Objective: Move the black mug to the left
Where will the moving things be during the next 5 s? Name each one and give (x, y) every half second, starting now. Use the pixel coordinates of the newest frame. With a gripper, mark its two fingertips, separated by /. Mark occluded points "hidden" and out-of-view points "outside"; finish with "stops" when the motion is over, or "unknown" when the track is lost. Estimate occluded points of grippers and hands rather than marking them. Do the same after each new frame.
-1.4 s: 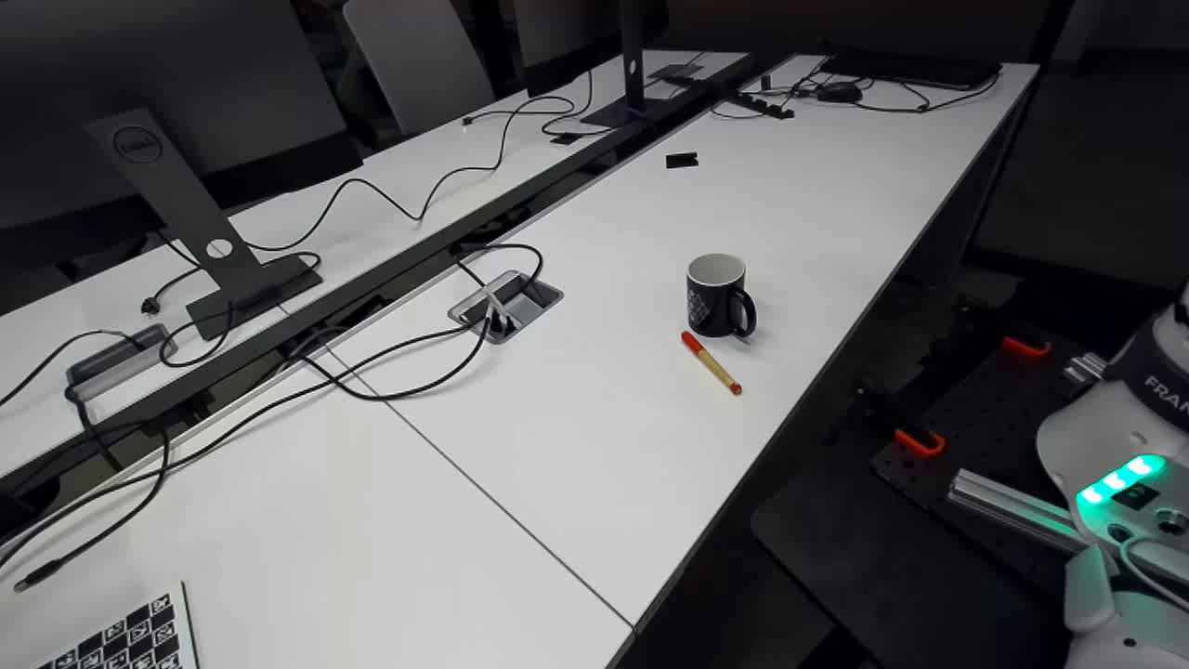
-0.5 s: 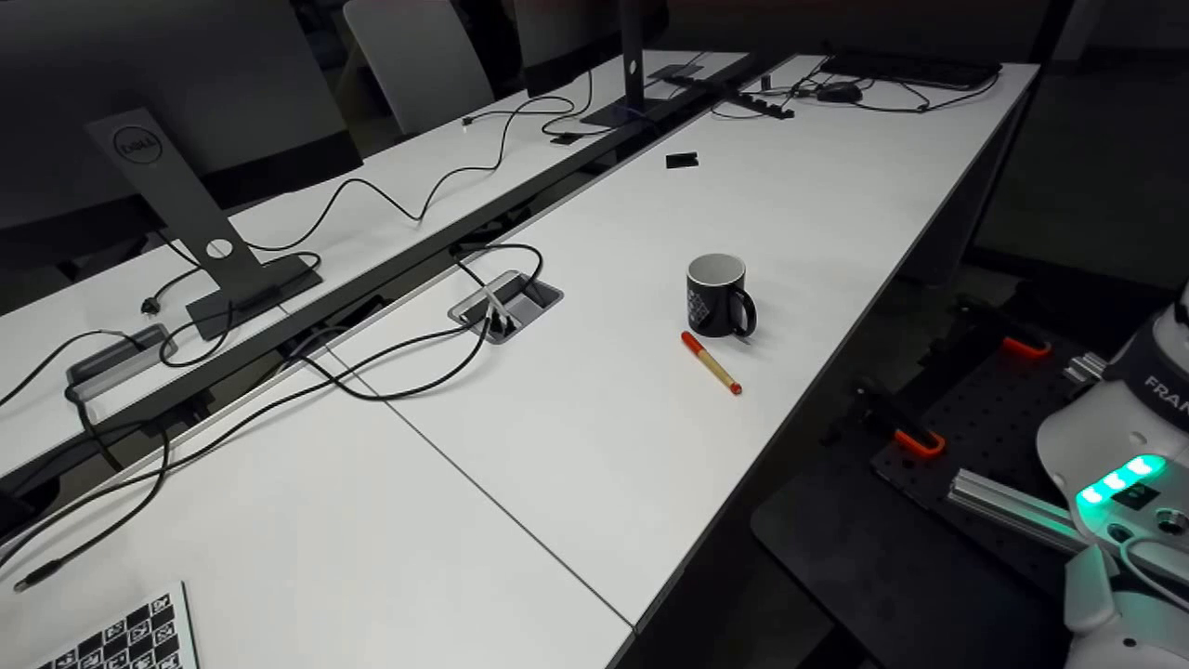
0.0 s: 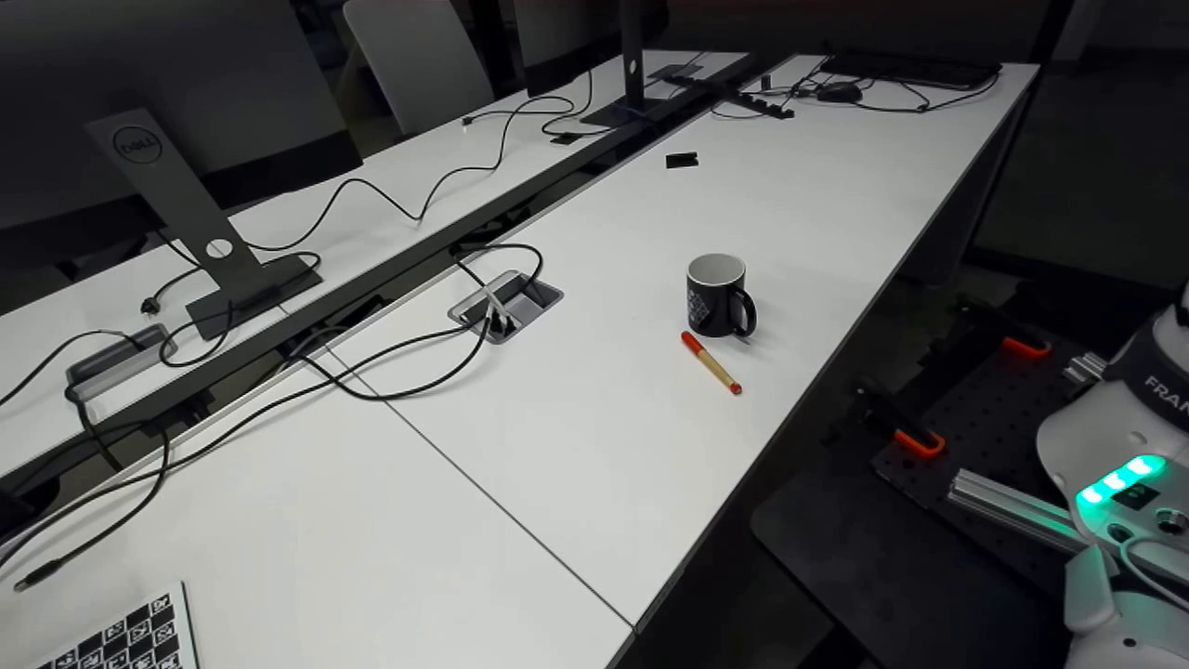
gripper: outside outside outside (828, 66)/(788, 86) (803, 137)/(760, 162) (803, 142)/(760, 168) (784, 191)/(735, 209) (765, 228)/(716, 248) (760, 253)/(712, 275) (765, 257)/(715, 280) (776, 259)/(726, 285)

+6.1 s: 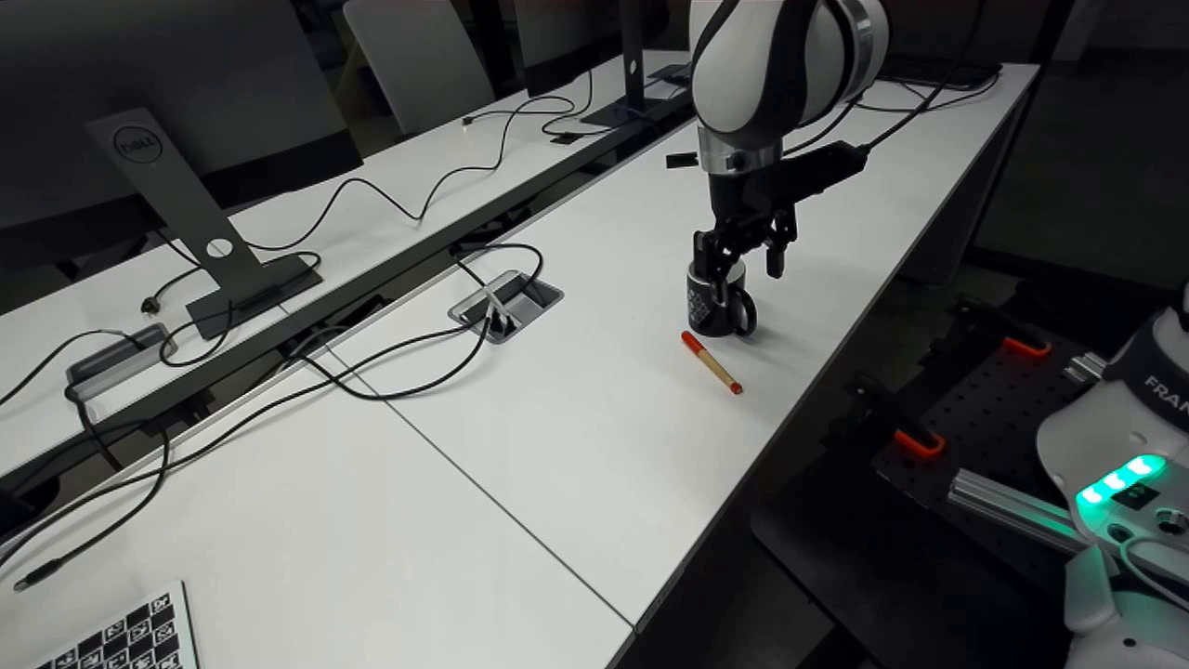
black mug: (717, 297) (717, 297) (717, 297) (717, 297) (717, 297) (717, 297) (717, 297) (717, 297) (707, 289) (682, 267) (635, 257)
gripper: (773, 275)/(724, 302) (764, 276)/(717, 303) (764, 277)/(717, 303) (771, 283)/(723, 310) (768, 280)/(721, 306) (763, 281)/(721, 305) (751, 295)/(735, 304) (747, 297)/(738, 302) (742, 294)/(733, 298) (712, 268)/(705, 274) (668, 247)/(663, 254)

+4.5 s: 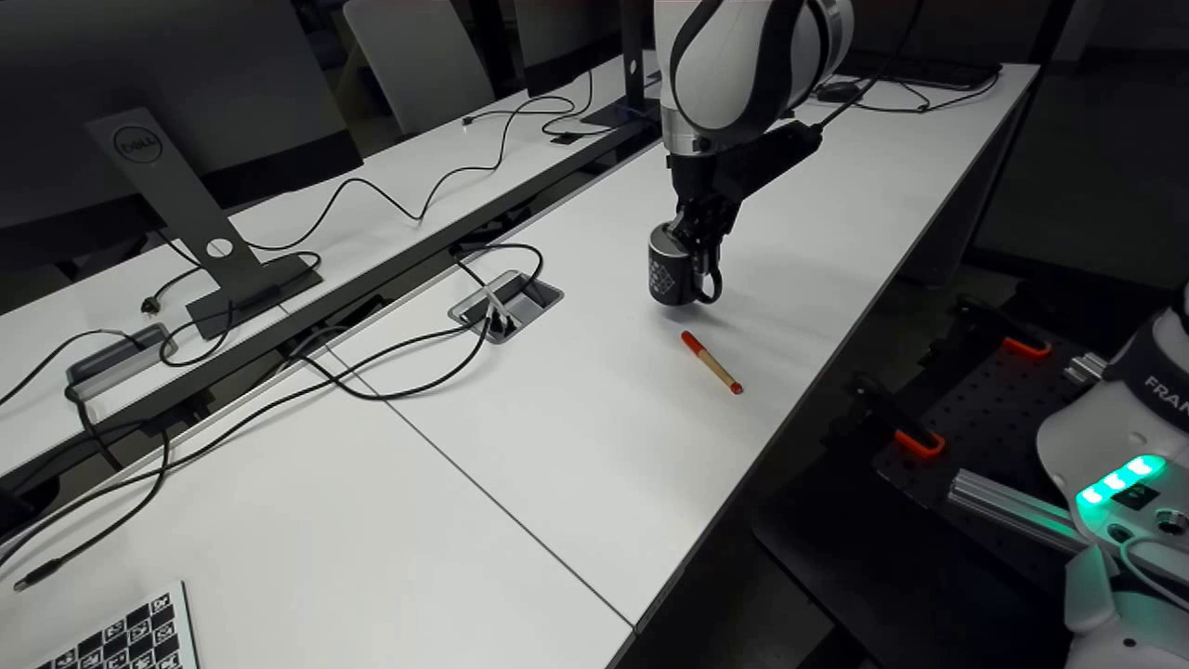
black mug: (680, 266) (632, 256) (581, 289) (533, 327) (503, 348) (485, 356) (480, 360) stops
gripper: (710, 266)/(702, 272) (665, 248)/(660, 255) (614, 278)/(611, 287) (572, 314)/(571, 323) (542, 329)/(542, 338) (520, 336)/(519, 345) (514, 339)/(513, 348) (517, 343)/(516, 351) (514, 325)/(509, 347) (506, 289)/(493, 335) (502, 258)/(486, 302)

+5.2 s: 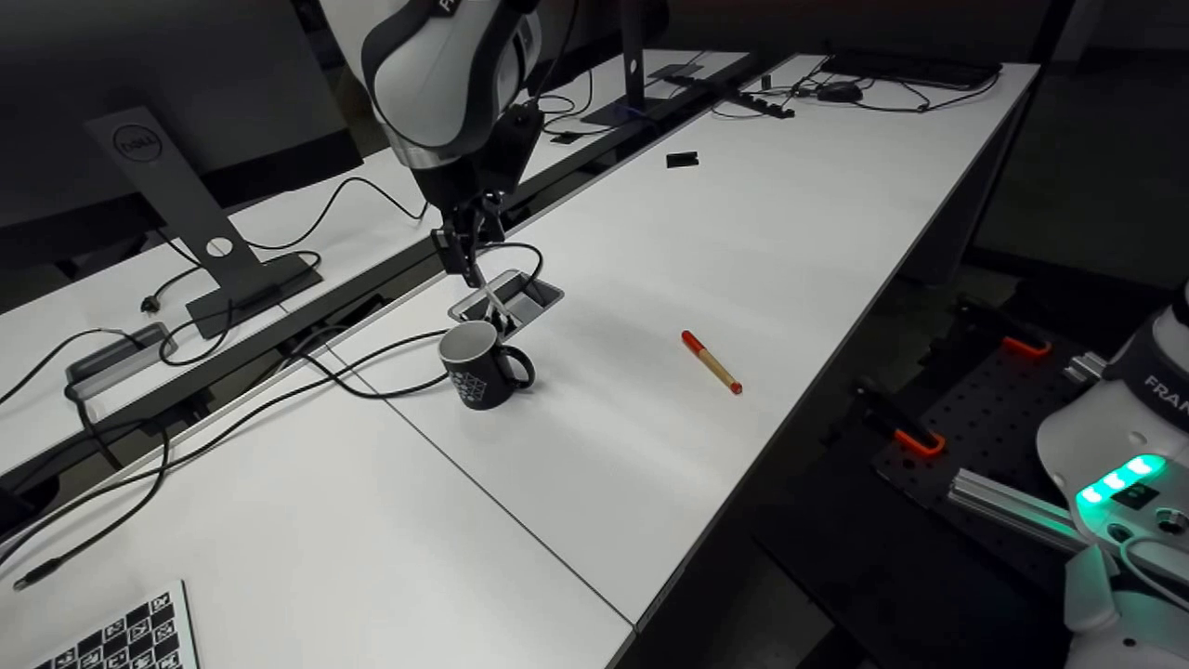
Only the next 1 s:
gripper: (501, 240)/(483, 284) (525, 199)/(500, 241) (590, 183)/(561, 221)

